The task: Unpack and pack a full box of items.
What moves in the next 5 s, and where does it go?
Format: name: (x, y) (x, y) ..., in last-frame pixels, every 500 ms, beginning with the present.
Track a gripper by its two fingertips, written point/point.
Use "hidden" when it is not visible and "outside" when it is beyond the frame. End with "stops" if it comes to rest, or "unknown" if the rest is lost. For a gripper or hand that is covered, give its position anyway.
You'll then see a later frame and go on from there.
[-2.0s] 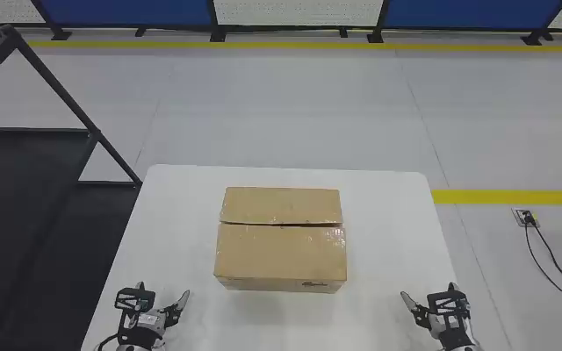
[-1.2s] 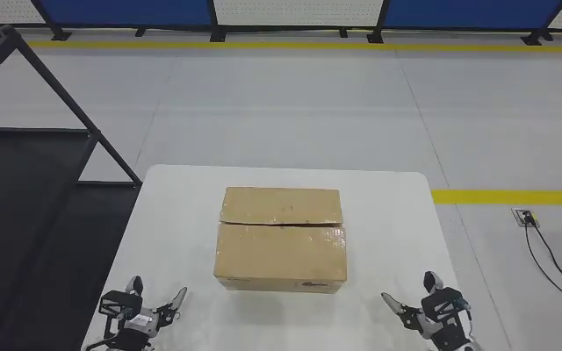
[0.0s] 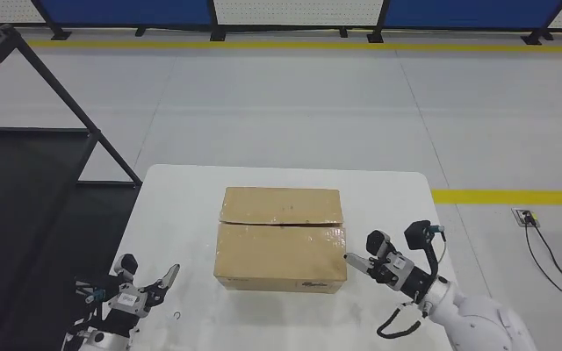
robot's left gripper: (125, 256)/(180, 267) (129, 250)/(183, 260) (129, 251)/(182, 260) (134, 250)/(186, 261) (160, 253)/(209, 278) (176, 263)/(222, 295) stops
robot's right gripper: (344, 261)/(370, 237) (344, 245)/(361, 231) (334, 238)/(343, 228) (352, 284)/(340, 251) (348, 326)/(340, 284) (349, 324)/(339, 283) (356, 304)/(344, 269) (330, 239)/(327, 240) (322, 222)/(324, 231) (325, 192)/(324, 200) (323, 177)/(321, 191)

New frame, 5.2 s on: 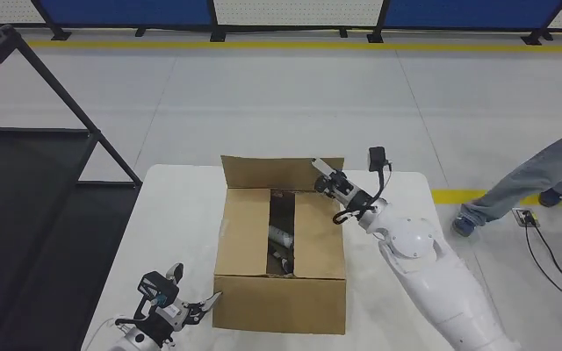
robot's left gripper: (176, 263)/(223, 295) (176, 263)/(223, 295) (176, 263)/(223, 295) (172, 260)/(220, 291) (132, 255)/(185, 275) (127, 257)/(180, 275) (122, 257)/(176, 272) (120, 256)/(175, 271) (99, 257)/(151, 268) (110, 254)/(157, 264) (130, 252)/(178, 261)
robot's right gripper: (315, 160)/(320, 179) (309, 146)/(325, 170) (302, 150)/(322, 175) (286, 164)/(296, 183) (263, 200)/(280, 214) (247, 200)/(263, 217) (237, 174)/(247, 195) (232, 174)/(242, 196) (187, 185)/(212, 200) (165, 200)/(194, 214) (161, 203)/(186, 216)

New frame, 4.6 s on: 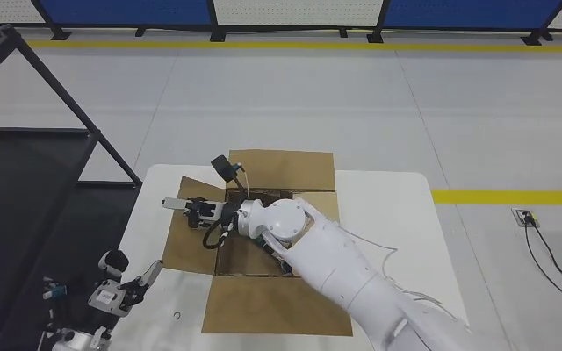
robot's left gripper: (115, 252)/(163, 263) (130, 252)/(178, 260) (141, 261)/(189, 266) (135, 255)/(184, 259) (111, 245)/(170, 252) (177, 238)/(231, 265) (230, 241)/(277, 269) (260, 239)/(300, 251) (291, 238)/(325, 244) (305, 229)/(341, 244) (339, 217)/(378, 230)
robot's right gripper: (164, 201)/(193, 215) (162, 202)/(184, 212) (202, 181)/(208, 187) (230, 187)/(230, 191) (255, 200)/(253, 199) (325, 225)/(307, 214) (356, 249)/(338, 236) (384, 259)/(356, 242) (401, 270)/(370, 251) (404, 268)/(371, 247) (441, 287)/(400, 261)

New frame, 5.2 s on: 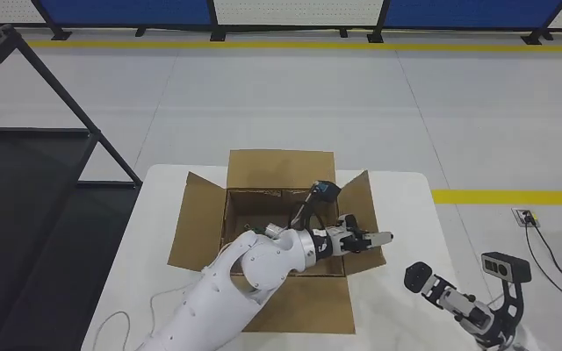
robot's left gripper: (353, 223)/(394, 237) (362, 230)/(403, 241) (357, 226)/(396, 238) (286, 201)/(323, 220) (160, 210)/(189, 216) (119, 234)/(138, 234) (103, 235)/(117, 229) (95, 249)/(98, 237) (107, 245)/(111, 234) (108, 249)/(103, 241) (108, 251)/(101, 244)
robot's right gripper: (452, 298)/(407, 269) (440, 289)/(402, 269) (418, 266)/(389, 258) (406, 248)/(384, 247) (383, 234)/(372, 240) (376, 233)/(369, 242) (314, 240)/(327, 228) (267, 243)/(291, 233) (251, 261)/(280, 236) (255, 255)/(289, 225) (253, 250)/(288, 219)

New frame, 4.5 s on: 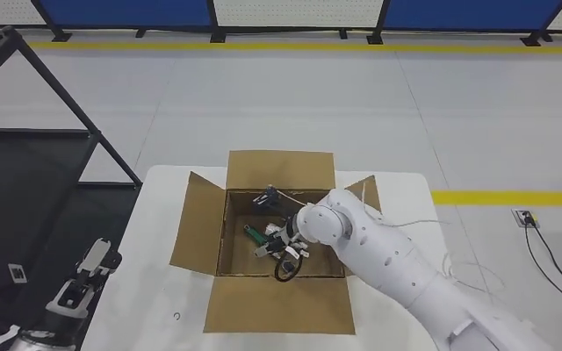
white bottle: (285, 237) (285, 238) (285, 240) (284, 241) (284, 242) (277, 238) (267, 227) (291, 221) (350, 226) (403, 247) (416, 253)
robot's right gripper: (255, 255)/(289, 225) (253, 250)/(288, 219) (256, 252)/(289, 220) (271, 250)/(295, 219) (276, 249)/(290, 230) (273, 240)/(280, 231) (257, 231)/(263, 221) (279, 226)/(289, 216) (344, 228)/(357, 222) (397, 251)/(410, 250) (412, 254)/(424, 255)

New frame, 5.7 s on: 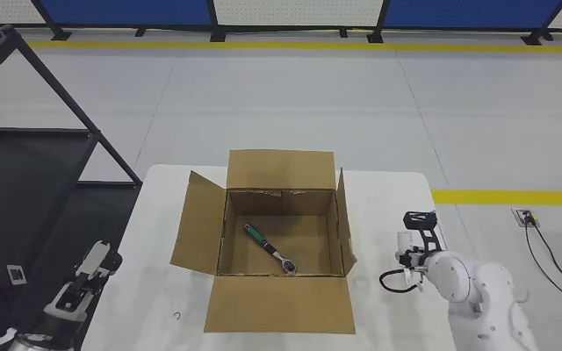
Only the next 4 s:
robot's left gripper: (108, 251)/(102, 244) (108, 251)/(102, 244) (108, 251)/(102, 244) (108, 251)/(102, 244) (108, 251)/(102, 244) (91, 258)/(80, 249) (79, 267)/(63, 260) stops
robot's right gripper: (398, 255)/(410, 255) (406, 253)/(418, 254) (399, 255)/(428, 256) (393, 245)/(437, 246) (370, 217)/(413, 207) (287, 241)/(317, 211) (244, 246)/(274, 216) (235, 251)/(277, 211) (244, 257)/(280, 220)

